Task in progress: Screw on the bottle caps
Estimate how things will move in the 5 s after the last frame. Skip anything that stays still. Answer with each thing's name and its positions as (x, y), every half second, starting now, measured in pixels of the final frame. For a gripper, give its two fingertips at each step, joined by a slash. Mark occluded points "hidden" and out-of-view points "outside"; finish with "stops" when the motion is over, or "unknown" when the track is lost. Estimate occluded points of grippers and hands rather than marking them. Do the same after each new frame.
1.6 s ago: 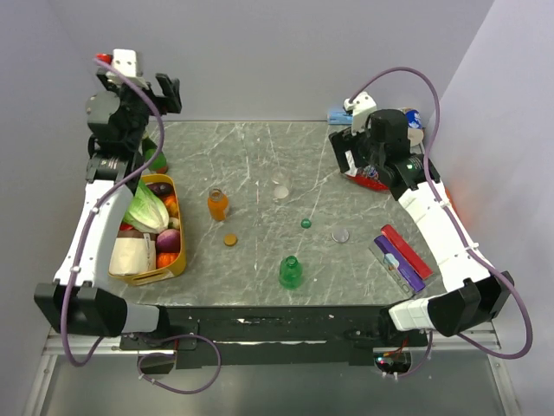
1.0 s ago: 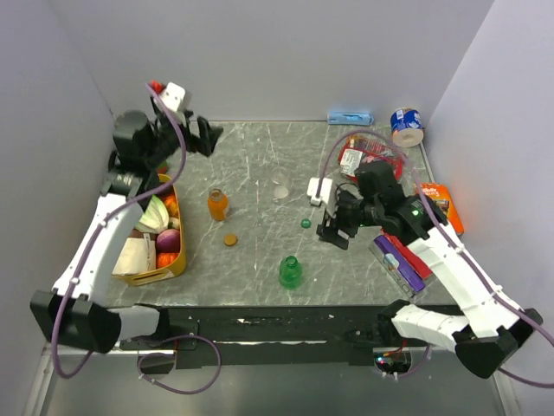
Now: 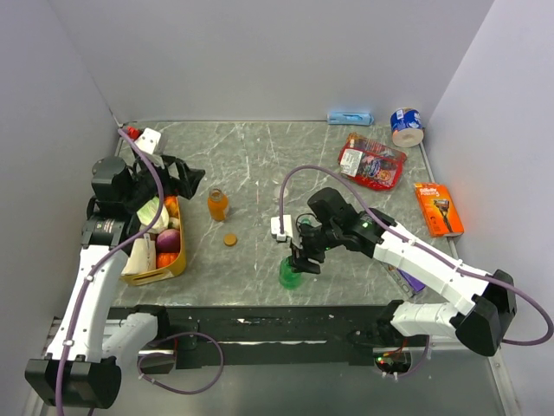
green plastic bottle: (290, 272) (291, 270) (288, 249) (280, 214) (272, 211) (271, 209) (266, 211) (242, 226) (229, 213) (224, 206) (223, 204)
robot's left gripper: (175, 158)/(203, 171) (184, 165)/(210, 177) (219, 194)/(236, 217) (254, 206)/(262, 235) (271, 205)/(279, 233) (275, 210)/(279, 229) (267, 211)/(272, 230) (239, 223)/(247, 242) (222, 216)/(233, 231) (216, 211)/(229, 225) (215, 211)/(228, 225)
robot's right gripper: (292, 271)/(290, 248) (289, 265)/(288, 251) (293, 234)/(294, 229) (287, 203)/(288, 195) (277, 200)/(278, 192) (275, 199)/(277, 191) (295, 188)/(307, 157) (313, 217)/(311, 202) (312, 221)/(305, 210) (311, 226)/(303, 215) (307, 227)/(301, 218)

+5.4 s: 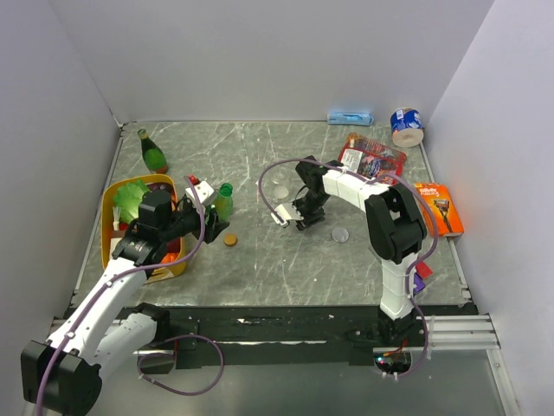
green plastic bottle: (222, 203) (223, 202) (226, 210) (240, 234) (244, 243) (244, 245) (246, 243) (246, 232) (247, 226) (245, 225) (248, 228)
robot's left gripper: (216, 209)/(228, 223) (216, 209)/(228, 222) (219, 211)/(230, 227) (239, 231)/(243, 251) (253, 233)/(256, 254) (253, 235)/(256, 256) (253, 234)/(257, 255) (246, 225)/(254, 244) (241, 220)/(252, 238) (241, 217)/(252, 234) (243, 214)/(254, 232)
robot's right gripper: (308, 228)/(301, 219) (309, 230)/(303, 222) (307, 227)/(303, 220) (285, 226)/(281, 214) (269, 241)/(265, 230) (268, 240)/(263, 229) (267, 240)/(263, 230) (260, 225)/(259, 215) (259, 220)/(261, 210) (259, 225)/(263, 210) (281, 226)/(288, 204)

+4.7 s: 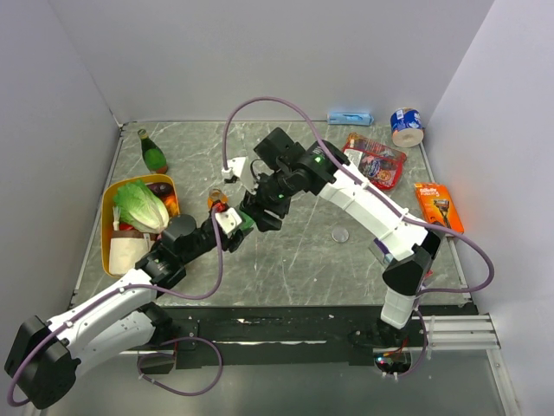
green plastic bottle: (243, 224) (252, 232) (257, 237) (257, 237) (255, 232) (251, 221) (252, 216) (258, 228) (260, 238) (259, 237) (256, 224)
green bottle cap: hidden (269, 228) (272, 232) hidden hidden hidden (264, 205) (271, 221) (274, 234) hidden hidden
robot's left gripper: (241, 211)/(253, 228) (249, 228)/(256, 247) (256, 229)/(258, 251) (257, 231)/(259, 252) (257, 229)/(260, 250) (244, 205)/(255, 223) (247, 209)/(257, 227) (258, 230)/(260, 251) (259, 232)/(260, 253) (260, 230)/(261, 251) (254, 213)/(261, 232)
robot's right gripper: (261, 230)/(266, 209) (296, 209)/(299, 186) (289, 256)/(275, 233) (280, 248)/(269, 231) (272, 240)/(266, 230) (257, 206)/(259, 196) (273, 192)/(283, 167) (291, 243)/(280, 216) (283, 241)/(272, 223) (278, 243)/(270, 230) (266, 216)/(265, 205)

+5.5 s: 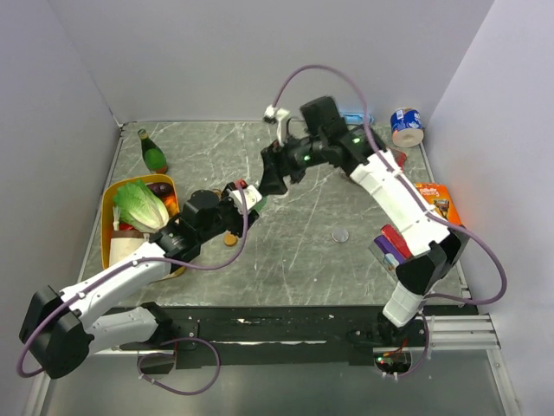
green plastic bottle: (252, 206) (263, 229) (266, 234) (266, 234) (263, 226) (262, 213) (262, 206) (268, 229) stops
green bottle cap: hidden (278, 224) (281, 231) hidden hidden hidden (275, 197) (283, 225) hidden hidden hidden
robot's left gripper: (246, 200)/(258, 215) (259, 224)/(262, 244) (263, 229)/(261, 250) (265, 229)/(263, 249) (264, 225)/(264, 245) (248, 203)/(259, 220) (252, 209)/(261, 227) (264, 224)/(265, 245) stops
robot's right gripper: (259, 192)/(272, 177) (297, 224)/(294, 191) (290, 239)/(280, 220) (289, 245)/(279, 230) (281, 234)/(276, 224) (273, 196)/(278, 191) (293, 188)/(300, 169) (296, 237)/(288, 213) (285, 238)/(279, 222) (273, 230)/(273, 227) (284, 234)/(279, 214)

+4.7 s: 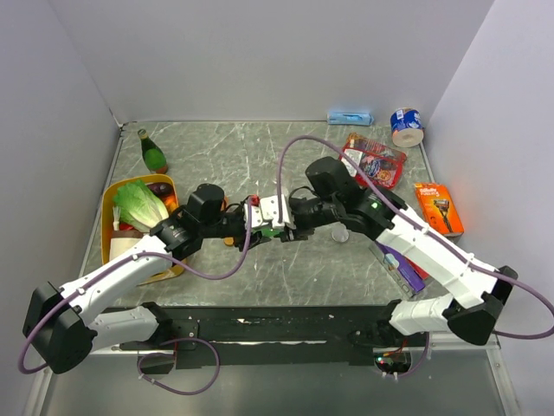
green plastic bottle: (269, 227) (268, 227) (268, 226) (267, 215) (268, 212) (274, 226) (274, 232) (272, 223) (262, 199) (263, 207) (267, 224)
green bottle cap: hidden hidden hidden (283, 203) (285, 205) (290, 225) (291, 231) (290, 229) hidden hidden (279, 231)
robot's left gripper: (267, 219)/(271, 239) (266, 223)/(268, 243) (265, 222)/(267, 242) (257, 208)/(265, 227) (252, 198)/(263, 215) (266, 224)/(268, 244) (268, 224)/(269, 245) (270, 222)/(271, 243) (256, 186)/(268, 203) (252, 187)/(264, 203) (263, 216)/(267, 236)
robot's right gripper: (274, 235)/(271, 219) (287, 235)/(282, 217) (288, 227)/(285, 216) (279, 206)/(282, 199) (285, 167)/(297, 162) (312, 238)/(306, 210) (299, 243)/(288, 224) (293, 235)/(288, 224) (273, 186)/(278, 180) (276, 165)/(290, 160) (308, 237)/(303, 206)

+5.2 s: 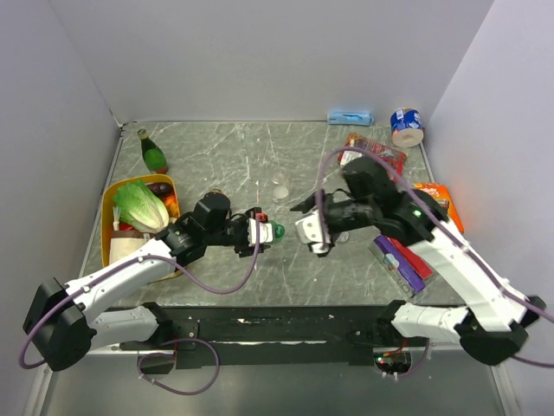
green plastic bottle: (268, 231) (270, 229) (271, 228) (273, 226) (276, 213) (304, 187) (333, 181) (334, 192) stops
green bottle cap: (279, 231) hidden hidden hidden hidden hidden hidden hidden hidden (336, 178) (336, 178)
robot's left gripper: (269, 225)/(270, 246) (272, 222)/(273, 242) (273, 219)/(274, 240) (274, 219)/(276, 240) (275, 208)/(283, 226) (250, 200)/(269, 223) (237, 215)/(252, 241) (228, 206)/(244, 229) (227, 201)/(244, 225) (226, 201)/(242, 224) (203, 186)/(225, 206)
robot's right gripper: (299, 234)/(291, 210) (286, 237)/(277, 218) (278, 233)/(273, 220) (274, 230)/(271, 219) (269, 201)/(272, 190) (298, 172)/(303, 164) (329, 168)/(335, 161) (328, 177)/(334, 171) (324, 182)/(338, 169) (319, 179)/(338, 162) (281, 164)/(294, 143)

